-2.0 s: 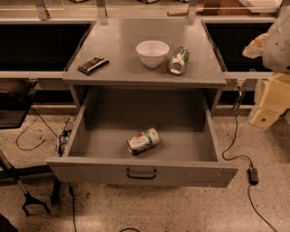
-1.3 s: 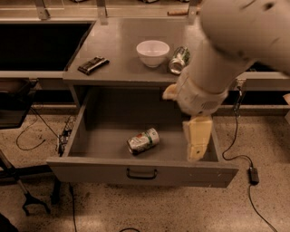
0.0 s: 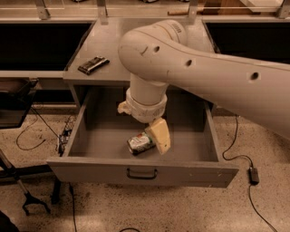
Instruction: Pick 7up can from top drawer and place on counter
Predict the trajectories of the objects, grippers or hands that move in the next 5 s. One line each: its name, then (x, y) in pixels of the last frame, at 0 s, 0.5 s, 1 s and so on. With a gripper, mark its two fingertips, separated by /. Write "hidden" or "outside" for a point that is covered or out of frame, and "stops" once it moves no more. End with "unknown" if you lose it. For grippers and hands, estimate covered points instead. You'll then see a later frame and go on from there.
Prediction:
white and green 7up can: (143, 141) (143, 141) (143, 141) (143, 141) (143, 141) (144, 141) (145, 141) (147, 136) (139, 122) (125, 103) (118, 97)
robot gripper with yellow fingers: (163, 153)/(119, 111) (162, 146)/(120, 113) (162, 140)/(121, 114) (158, 143)/(122, 120) (155, 147)/(123, 126) (152, 150)/(126, 131) (150, 149)/(134, 135) (151, 144)/(134, 130) (144, 131)/(126, 115) (130, 114)/(111, 95) (123, 108)/(104, 89)

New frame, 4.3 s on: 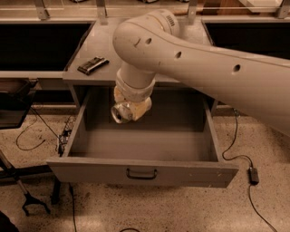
white and green 7up can: (131, 109) (119, 97) (117, 97) (103, 81) (96, 68) (93, 58) (97, 51) (100, 53) (107, 57) (113, 58) (116, 57)
robot gripper with yellow fingers: (135, 119)/(117, 101) (124, 108)/(105, 89) (122, 107)/(103, 88) (109, 91)/(88, 72) (102, 79)/(81, 61) (100, 67)/(78, 53) (104, 59)/(83, 48) (108, 61)/(86, 50) (113, 64)/(92, 54) (120, 64)/(99, 55) (124, 63)/(102, 55)

